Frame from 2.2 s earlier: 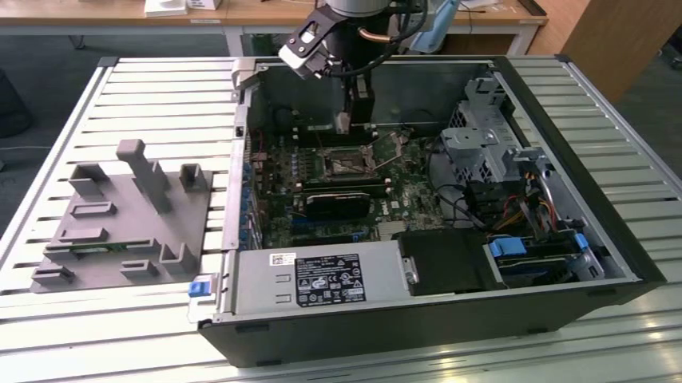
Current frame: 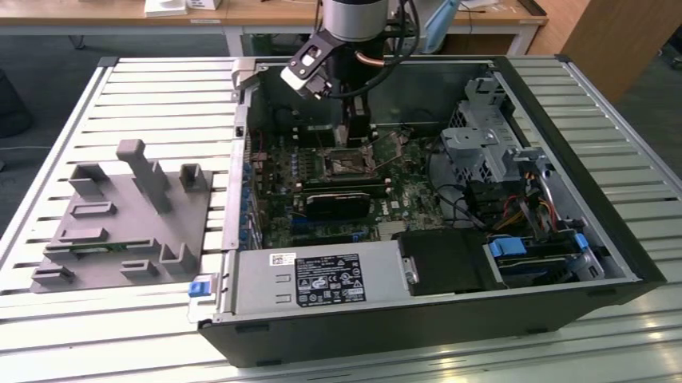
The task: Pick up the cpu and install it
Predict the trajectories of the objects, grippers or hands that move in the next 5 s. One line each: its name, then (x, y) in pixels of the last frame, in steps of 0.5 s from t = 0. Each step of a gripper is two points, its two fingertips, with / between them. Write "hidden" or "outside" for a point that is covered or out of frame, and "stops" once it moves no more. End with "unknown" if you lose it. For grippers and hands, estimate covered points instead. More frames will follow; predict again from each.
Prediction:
square silver CPU: (347, 135) (347, 138) (346, 140) (346, 142) (346, 144) (346, 145) (346, 149) (346, 153) stops
gripper: (354, 154)/(350, 134) (353, 157)/(350, 137) (353, 159)/(349, 140) (352, 162)/(349, 143) (352, 163)/(349, 144) (352, 164)/(349, 145) (352, 167)/(349, 148) (351, 170)/(348, 151) (351, 173)/(348, 154) stops

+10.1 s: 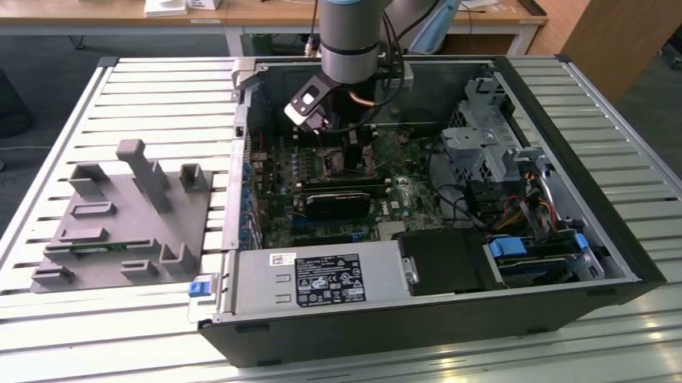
gripper: (350, 176)/(347, 152) (350, 171)/(347, 154) (350, 168)/(348, 159) (350, 164)/(349, 163) stops

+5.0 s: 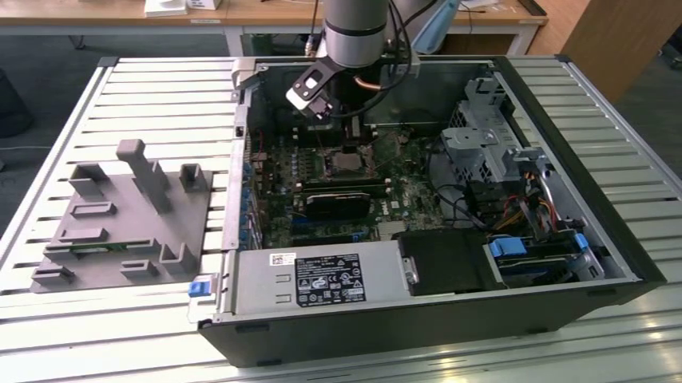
gripper: (350, 158)/(350, 158) (350, 157)/(350, 157) (350, 156)/(350, 156) (350, 156)/(350, 155) (350, 151)/(350, 151) (351, 149)/(351, 148) (352, 151)/(352, 151) (354, 152)/(354, 151) (357, 149)/(357, 149) (359, 148)/(359, 148) (364, 148)/(364, 148)

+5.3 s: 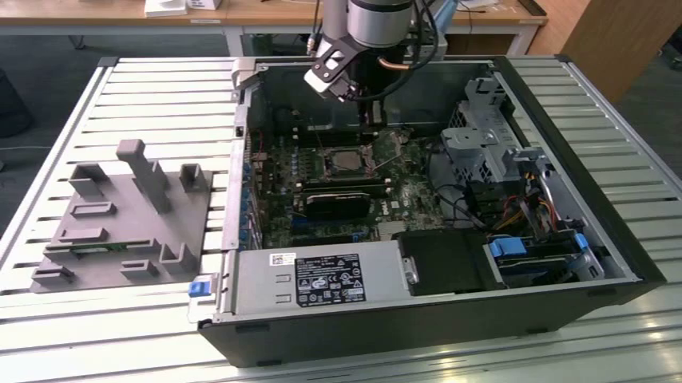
gripper: (366, 148)/(366, 148) (372, 148)/(372, 148) (376, 147)/(376, 147) (380, 147)/(379, 147) (385, 147)/(385, 147) (392, 146)/(392, 146) (397, 146)/(397, 145) (399, 146)/(399, 145) (403, 145)/(403, 145) stops

